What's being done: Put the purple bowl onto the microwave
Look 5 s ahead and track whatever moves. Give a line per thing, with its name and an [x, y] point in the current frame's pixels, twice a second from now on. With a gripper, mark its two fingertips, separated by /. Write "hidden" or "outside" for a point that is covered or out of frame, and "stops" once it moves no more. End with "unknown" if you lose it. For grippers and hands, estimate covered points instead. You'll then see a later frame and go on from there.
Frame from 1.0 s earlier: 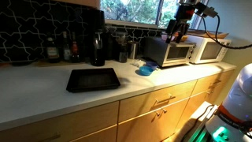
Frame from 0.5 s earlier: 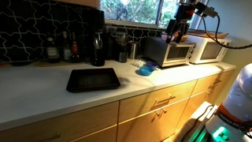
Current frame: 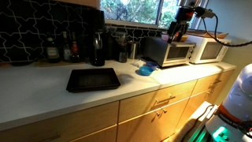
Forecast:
gripper: [177, 42]/[169, 43] [173, 48]/[165, 48] [168, 56]/[160, 55] [167, 59]/[158, 58] [168, 59]/[158, 58] [166, 65]/[156, 62] [164, 66]/[154, 62] [161, 68]/[155, 65] [159, 68]/[155, 65] [158, 67]/[155, 65] [156, 67]/[156, 66]

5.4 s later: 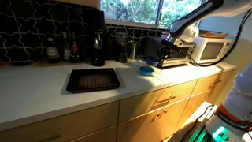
purple bowl: [152, 62] [162, 48] [169, 31] [170, 29] [170, 30] [170, 31] [170, 32] [169, 33] [169, 35] stops
gripper: [159, 62]/[159, 62] [170, 48]/[169, 48] [178, 30]/[178, 30] [179, 30]/[178, 30] [179, 26]/[179, 26] [175, 29]/[174, 29] [178, 31]/[177, 31] [177, 32]/[176, 32] [177, 33]/[176, 33] [176, 34]/[176, 34] [178, 33]/[173, 32]

